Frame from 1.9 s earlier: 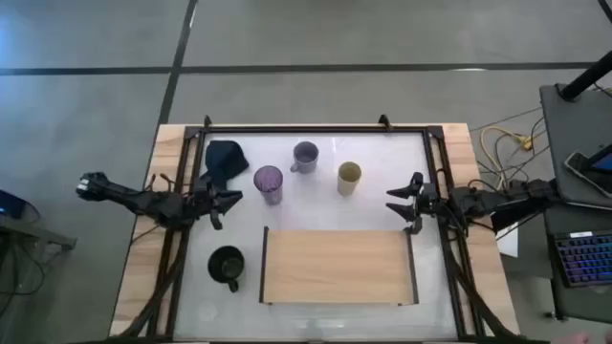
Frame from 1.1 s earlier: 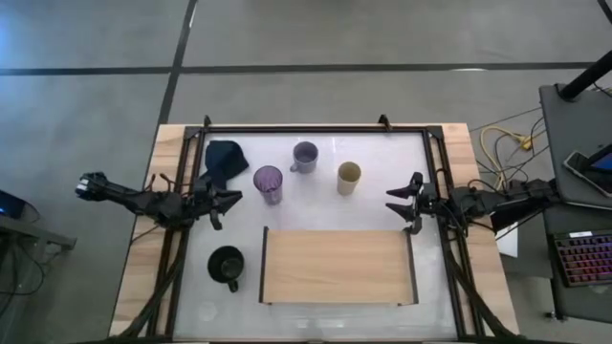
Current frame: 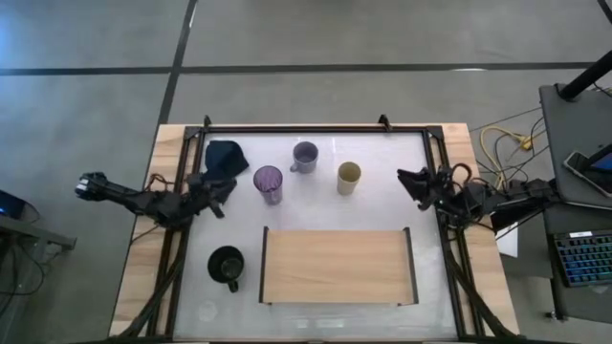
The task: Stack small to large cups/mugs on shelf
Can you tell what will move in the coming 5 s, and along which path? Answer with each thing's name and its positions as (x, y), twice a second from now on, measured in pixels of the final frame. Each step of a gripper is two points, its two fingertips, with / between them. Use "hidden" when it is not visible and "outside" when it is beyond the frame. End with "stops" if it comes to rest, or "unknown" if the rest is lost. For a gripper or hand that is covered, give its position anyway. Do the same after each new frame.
robot's left gripper: (237, 181)/(238, 182) (211, 155)/(212, 155) (199, 153)/(199, 154) (234, 168)/(234, 169) (253, 163)/(253, 164) (247, 149)/(248, 149) (250, 144)/(257, 150) (256, 157)/(263, 166) (258, 164)/(264, 173) (259, 172)/(261, 175) (254, 161)/(254, 161)
robot's right gripper: (398, 175)/(397, 170) (408, 161)/(408, 158) (416, 160)/(415, 153) (408, 159)/(408, 153) (408, 157)/(408, 151) (409, 157)/(407, 152) (410, 156)/(408, 151) (405, 158)/(403, 154) stops

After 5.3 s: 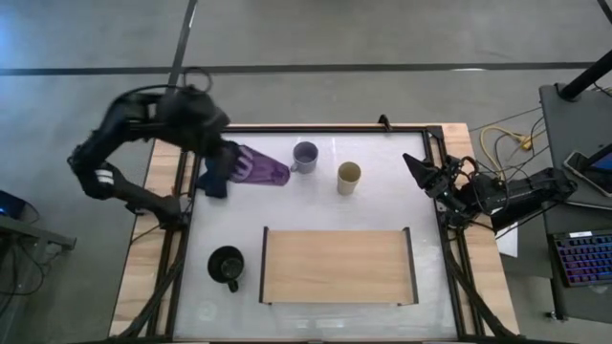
translucent purple tumbler: (257, 166) (266, 213) (271, 241) (268, 256) (272, 259) (274, 261) (275, 260) (275, 260) (274, 261) (276, 262) (279, 263)
robot's left gripper: (239, 156)/(239, 156) (253, 204)/(253, 204) (263, 218)/(263, 218) (262, 239)/(262, 239) (268, 243)/(268, 243) (267, 243)/(267, 243) (268, 242)/(268, 242) (267, 242)/(267, 242) (266, 244)/(266, 244) (269, 247)/(270, 252) (268, 250)/(269, 258)
robot's right gripper: (405, 158)/(403, 155) (398, 162)/(396, 158) (380, 169)/(382, 164) (386, 166)/(389, 160) (370, 185)/(373, 179) (339, 215)/(340, 213) (321, 243)/(321, 243) (306, 263)/(306, 263) (292, 278)/(292, 278) stops

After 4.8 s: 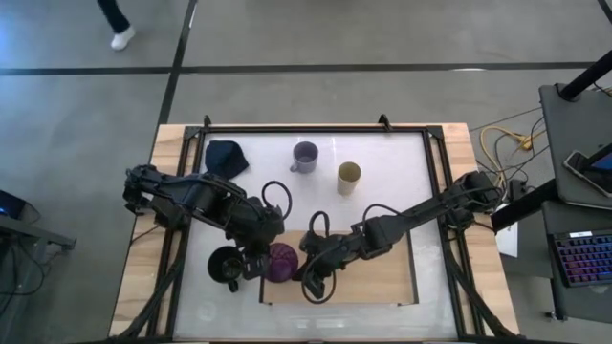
beige cup: (349, 178) (349, 178) (349, 178) (349, 178) (349, 178) (348, 178) (344, 180) (327, 197) (327, 204) (326, 207) (324, 209)
robot's left gripper: (268, 249)/(270, 256) (268, 250)/(269, 258) (268, 251)/(268, 259) (259, 225)/(259, 234) (270, 191)/(270, 199) (272, 176)/(272, 183) (267, 159)/(268, 166) (265, 162)/(266, 169) (260, 180)/(261, 185) (255, 193)/(257, 197) (262, 206)/(264, 209)
robot's right gripper: (291, 277)/(291, 277) (292, 277)/(292, 277) (301, 274)/(302, 272) (314, 245)/(317, 241) (359, 181)/(364, 177) (363, 165)/(368, 162) (351, 168)/(355, 165) (350, 168)/(355, 165) (343, 187)/(347, 184) (339, 197)/(343, 195) (338, 200)/(341, 199)

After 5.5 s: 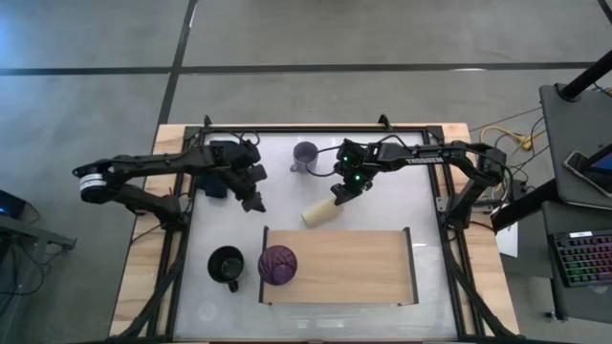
beige cup: (322, 212) (317, 211) (313, 210) (317, 207) (325, 202) (333, 198) (336, 220) (336, 240) (332, 246) (329, 253) (330, 258)
robot's left gripper: (263, 207)/(265, 210) (265, 210)/(267, 212) (269, 209)/(271, 212) (269, 209)/(272, 212) (270, 206)/(272, 209) (269, 204)/(271, 206) (270, 175)/(271, 178) (267, 165)/(267, 170) (296, 189)/(296, 194) (317, 198)/(317, 203) (325, 192)/(326, 197)
robot's right gripper: (334, 204)/(338, 203) (328, 204)/(331, 203) (325, 200)/(326, 200) (323, 199)/(323, 199) (335, 185)/(335, 185) (346, 194)/(346, 194) (359, 232)/(359, 232) (349, 252)/(349, 251) (346, 262)/(346, 262) stops

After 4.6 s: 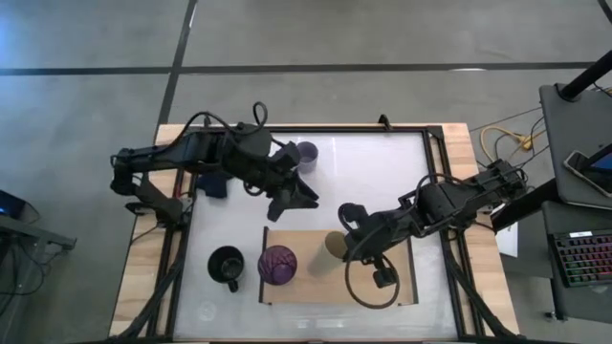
beige cup: (328, 254) (329, 258) (326, 261) (324, 266) (323, 271) (321, 275) (321, 275) (318, 272) (315, 268) stops
robot's left gripper: (318, 196)/(319, 202) (326, 193)/(326, 198) (325, 193)/(326, 198) (325, 197)/(326, 202) (300, 199)/(302, 205) (282, 200)/(282, 207) (250, 204)/(249, 211) (240, 205)/(239, 211) (239, 205)/(238, 212) (242, 204)/(241, 210) (249, 196)/(250, 201)
robot's right gripper: (344, 261)/(344, 261) (344, 266)/(344, 265) (341, 269)/(341, 269) (338, 271)/(337, 268) (354, 262)/(354, 261) (344, 275)/(344, 275) (337, 289)/(337, 289) (330, 284)/(330, 284) (334, 275)/(334, 275) (350, 213)/(356, 208) (348, 169)/(354, 164)

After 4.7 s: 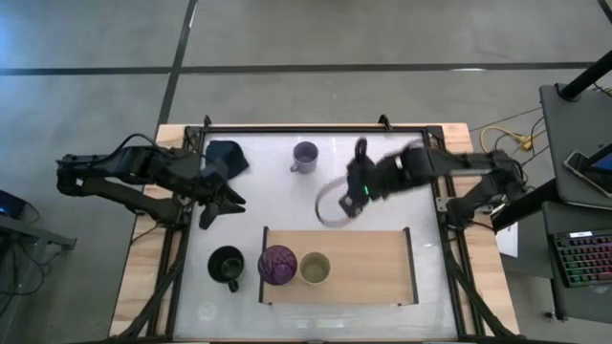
robot's left gripper: (246, 204)/(246, 210) (250, 192)/(251, 198) (255, 192)/(257, 197) (254, 192)/(256, 197) (253, 157)/(256, 162) (271, 142)/(272, 143) (285, 139)/(286, 140) (287, 138)/(291, 142) (290, 146)/(294, 151) (281, 151)/(284, 155) (270, 148)/(273, 153)
robot's right gripper: (348, 194)/(355, 187) (341, 158)/(346, 153) (319, 150)/(326, 146) (307, 146)/(314, 142) (325, 148)/(333, 144) (329, 151)/(337, 147) (344, 141)/(353, 139) (346, 146)/(355, 145) (346, 146)/(355, 144) (326, 150)/(334, 149) (315, 152)/(322, 151)

